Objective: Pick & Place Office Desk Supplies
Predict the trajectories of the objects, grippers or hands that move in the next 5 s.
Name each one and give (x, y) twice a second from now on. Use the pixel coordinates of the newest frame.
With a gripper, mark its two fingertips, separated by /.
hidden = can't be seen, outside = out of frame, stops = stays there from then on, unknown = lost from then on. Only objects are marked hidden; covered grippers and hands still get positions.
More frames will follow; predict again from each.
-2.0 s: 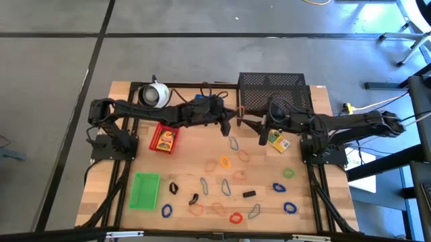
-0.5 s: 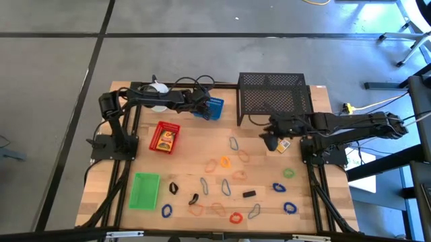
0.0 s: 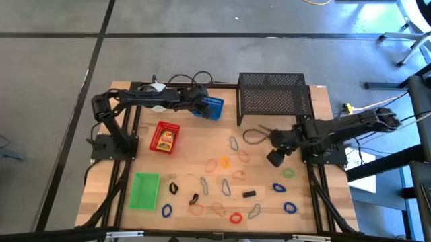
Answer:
blue hair tie: (279, 188) hidden hidden hidden (272, 175) (260, 157) (244, 130) (237, 119) (234, 117) (232, 117) (220, 122)
robot's left gripper: (201, 102)/(207, 105) (204, 100)/(210, 105) (207, 104)/(211, 109) (207, 105)/(212, 110) (210, 106)/(214, 111) (219, 114)/(221, 122) (228, 120)/(230, 129) (231, 112)/(235, 124) (233, 113)/(235, 121) (234, 116)/(234, 117) (218, 123)/(219, 124)
robot's right gripper: (271, 160)/(276, 154) (280, 184)/(280, 175) (278, 186)/(277, 177) (278, 182)/(278, 182) (276, 179)/(276, 178) (261, 154)/(261, 153) (242, 124)/(242, 123) (235, 116)/(236, 115) (234, 115)/(235, 114) (233, 120)/(233, 117) (243, 131)/(245, 122)

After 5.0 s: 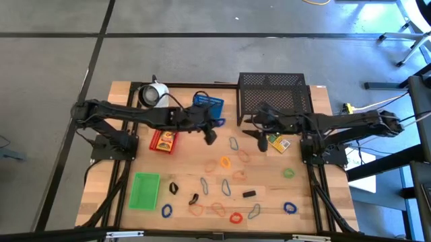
blue hair tie: (220, 122) hidden hidden hidden (144, 198) stops
narrow black elastic band: (194, 199) (194, 199) (194, 199) (194, 199) (194, 199) (194, 199) hidden hidden hidden hidden (219, 135)
robot's left gripper: (218, 123)/(219, 124) (166, 166)/(167, 167) (146, 191)/(147, 192) (146, 193)/(148, 194) (143, 194)/(149, 196) (170, 183)/(176, 186) (194, 190)/(198, 195) (194, 197)/(197, 202) (194, 196)/(194, 197) (203, 184)/(203, 184) (220, 144)/(220, 144)
robot's right gripper: (243, 131)/(245, 122) (251, 138)/(254, 130) (250, 140)/(253, 133) stops

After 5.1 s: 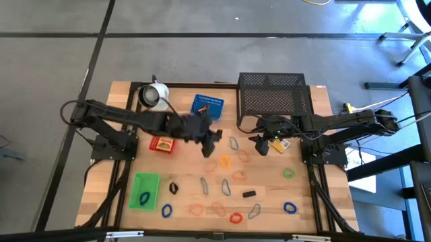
narrow black elastic band: (219, 135) hidden hidden hidden (214, 112) stops
wide black elastic band: (174, 188) (174, 188) (174, 188) (174, 188) (174, 188) (174, 188) (174, 188) hidden hidden (189, 175) (208, 149)
robot's left gripper: (221, 136)/(221, 137) (216, 115)/(216, 115) (205, 105)/(205, 105) (204, 108)/(204, 108) (204, 104)/(208, 107) (205, 130)/(206, 135) (179, 174)/(175, 181) (178, 182)/(173, 188) (177, 183)/(175, 185) (185, 177)/(185, 177) (213, 143)/(213, 143)
robot's right gripper: (249, 138)/(251, 131) (248, 130)/(253, 124) (250, 123)/(255, 118) stops

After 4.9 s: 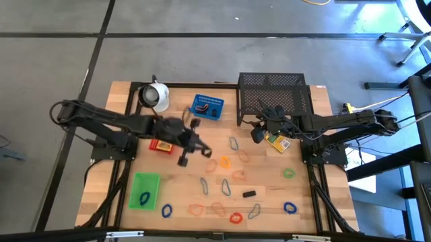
wide black elastic band: (207, 153) (215, 135) (208, 102) hidden hidden (212, 109) stops
orange rubber band: (211, 165) (211, 165) (211, 165) (211, 165) (211, 165) (211, 165) (211, 165) (214, 160) (218, 153) (222, 146) (218, 129)
robot's left gripper: (209, 149)/(209, 149) (218, 129)/(218, 129) (204, 98)/(206, 99) (206, 102)/(207, 103) (210, 106)/(211, 107) (218, 141)/(218, 145) (213, 161)/(211, 165) (214, 158)/(213, 162) (213, 161)/(213, 161) (224, 143)/(224, 143) (219, 128)/(219, 128)
robot's right gripper: (250, 122)/(256, 117) (250, 122)/(256, 117) (251, 118)/(257, 113) (253, 115)/(259, 110) (253, 113)/(260, 108) (252, 116)/(258, 111) stops

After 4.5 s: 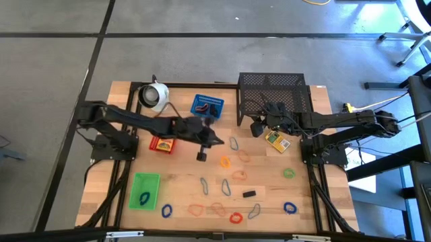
orange rubber band: (222, 146) (218, 129) (214, 112) hidden hidden hidden (210, 107) stops
robot's left gripper: (224, 143)/(224, 143) (219, 128)/(219, 128) (212, 102)/(212, 102) (210, 95)/(210, 96) (209, 101)/(210, 101) (210, 101)/(213, 105) (222, 131)/(223, 136) (212, 183)/(210, 189) (206, 190)/(206, 196) (204, 190)/(203, 197) (209, 185)/(207, 191)
robot's right gripper: (251, 116)/(257, 112) (251, 116)/(257, 111) (251, 115)/(258, 110) (252, 114)/(258, 109) (252, 114)/(258, 110) (252, 114)/(258, 110) (252, 114)/(258, 110) (248, 125)/(253, 119) (248, 129)/(252, 123) stops

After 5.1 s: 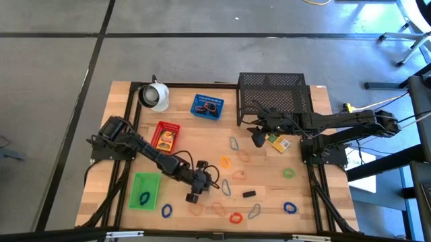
gray rubber band: (204, 186) (209, 182) (214, 177) (218, 151) (217, 121) (203, 103) hidden hidden hidden (207, 108) (207, 108)
robot's left gripper: (209, 183)/(208, 190) (208, 184)/(208, 185) (214, 181)/(214, 181) (222, 151)/(222, 151) (221, 116)/(221, 116) (203, 99)/(203, 99) (204, 100)/(204, 100) (204, 106)/(204, 106) (207, 105)/(211, 107) (218, 124)/(221, 130) (206, 189)/(206, 196)

